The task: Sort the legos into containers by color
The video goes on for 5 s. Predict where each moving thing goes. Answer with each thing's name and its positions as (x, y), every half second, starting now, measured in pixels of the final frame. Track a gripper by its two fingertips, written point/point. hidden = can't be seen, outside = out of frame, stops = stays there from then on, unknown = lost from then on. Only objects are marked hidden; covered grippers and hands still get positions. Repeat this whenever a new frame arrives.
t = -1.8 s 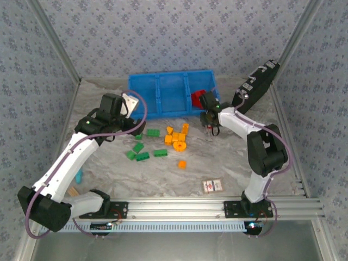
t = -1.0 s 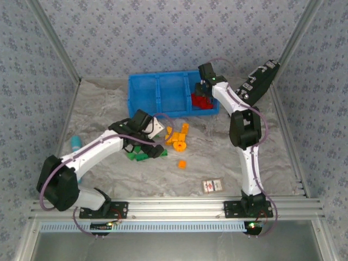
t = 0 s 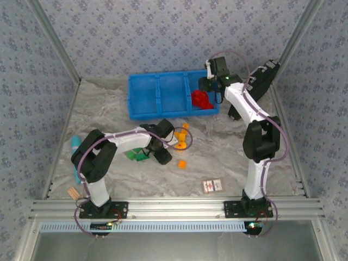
square orange lego brick: (182, 164) (182, 164) (182, 164) (182, 164) (182, 164) (182, 164) (182, 164) (182, 183) (178, 197) hidden hidden
robot's left gripper: (158, 149)/(166, 159) (161, 153)/(164, 156) (158, 129)/(162, 132) (141, 95)/(146, 96) (142, 105)/(146, 105) (142, 104)/(149, 104) (143, 92)/(151, 92) (134, 95)/(144, 95) (124, 105)/(136, 107) (123, 107)/(135, 109) (121, 109)/(133, 111)
robot's right gripper: (203, 85)/(212, 84) (210, 92)/(220, 91) (218, 107)/(228, 107) (209, 126)/(219, 125) (203, 128)/(213, 127) (197, 133)/(207, 131) (187, 155)/(198, 154) (177, 162)/(189, 161) (174, 168)/(187, 165) (175, 194)/(188, 185) (172, 203)/(184, 194)

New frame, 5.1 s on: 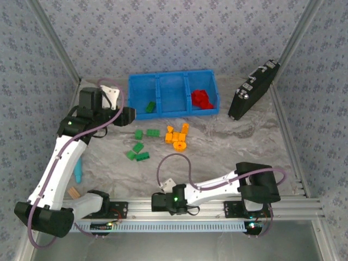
robot's left gripper: (120, 110)/(133, 112) (120, 112)/(133, 114) (121, 112)/(134, 114) (117, 113)/(130, 115) (116, 118)/(129, 119) (127, 135)/(140, 136) (137, 153)/(150, 157) (136, 152)/(149, 158) (138, 152)/(148, 157) (140, 155)/(146, 158) (142, 155)/(146, 157)
robot's right gripper: (173, 203)/(184, 195) (177, 201)/(185, 195) (176, 194)/(182, 190) (178, 171)/(183, 168) (173, 116)/(178, 115) (169, 98)/(174, 97) (165, 101)/(174, 99) (167, 106)/(176, 103) (167, 106)/(176, 103) (167, 104)/(177, 100) (175, 102)/(186, 98)

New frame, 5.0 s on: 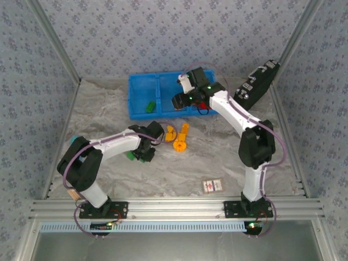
long green lego brick: (143, 157) hidden hidden hidden (140, 96) (140, 96) hidden (140, 96) stops
robot's left gripper: (143, 155)/(146, 157) (149, 111)/(152, 112) (142, 95)/(146, 96) (142, 98)/(148, 100) (142, 94)/(151, 96) (139, 93)/(149, 96) (129, 104)/(140, 107) (125, 132)/(137, 135) (131, 134)/(144, 135) (133, 135)/(145, 136) (134, 137)/(144, 138)
robot's right gripper: (175, 103)/(186, 99) (181, 137)/(191, 132) (179, 153)/(190, 146) (179, 153)/(190, 145) (176, 150)/(187, 143) (178, 148)/(185, 143) (176, 148)/(183, 142) (167, 106)/(175, 102) stops

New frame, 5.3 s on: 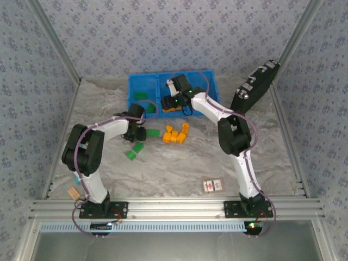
long orange lego brick: (185, 128) (185, 128) (185, 128) (185, 128) hidden hidden hidden hidden hidden hidden (177, 109)
robot's left gripper: (134, 137)/(142, 137) (136, 135)/(142, 136) (136, 115)/(142, 116) (138, 97)/(144, 98) (140, 96)/(145, 98) (139, 97)/(146, 99) (139, 96)/(149, 99) (132, 93)/(144, 95) (123, 116)/(135, 117) (132, 129)/(144, 131) (140, 129)/(153, 131)
robot's right gripper: (164, 104)/(174, 102) (165, 108)/(175, 105) (178, 120)/(188, 117) (181, 119)/(192, 118) (180, 125)/(191, 125) (181, 128)/(192, 129) (185, 128)/(191, 129) (185, 128)/(191, 128) (177, 112)/(182, 111) (174, 98)/(179, 98) (174, 102)/(180, 101)

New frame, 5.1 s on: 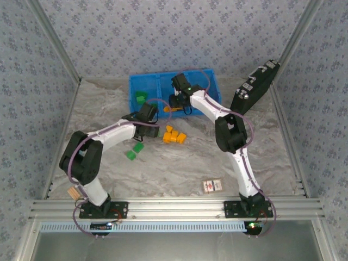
wide green lego brick: (153, 133) hidden hidden hidden hidden hidden hidden (146, 107) (145, 107) stops
robot's left gripper: (141, 127)/(154, 130) (146, 130)/(159, 133) (146, 132)/(159, 135) (148, 131)/(158, 133) (145, 130)/(156, 131) (139, 104)/(150, 105) (141, 101)/(151, 102) (141, 99)/(153, 100) (140, 99)/(153, 101) (137, 93)/(151, 93) (117, 113)/(133, 112)
robot's right gripper: (174, 103)/(181, 102) (173, 105)/(181, 104) (174, 107)/(182, 105) (173, 119)/(182, 117) (186, 137)/(196, 135) (184, 148)/(195, 143) (181, 155)/(190, 146) (179, 153)/(186, 142) (179, 146)/(185, 135) (180, 143)/(185, 132) (177, 142)/(183, 131)

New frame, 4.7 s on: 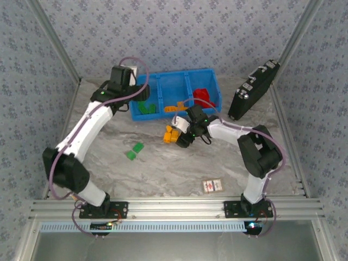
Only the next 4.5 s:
robot's left gripper: (130, 90)/(145, 90) (110, 125)/(127, 125) (112, 140)/(128, 139) (116, 155)/(132, 152) (119, 156)/(134, 151) (120, 155)/(132, 151) (124, 157)/(133, 153) (126, 157)/(131, 155) (126, 158)/(131, 156) (128, 142)/(133, 141)
robot's right gripper: (178, 142)/(183, 131) (178, 141)/(183, 132) (179, 140)/(183, 132) (179, 139)/(183, 133) (181, 134)/(184, 128) (175, 108)/(179, 102) (175, 103)/(180, 98) (174, 102)/(181, 95) (176, 106)/(184, 98) (173, 124)/(182, 116)

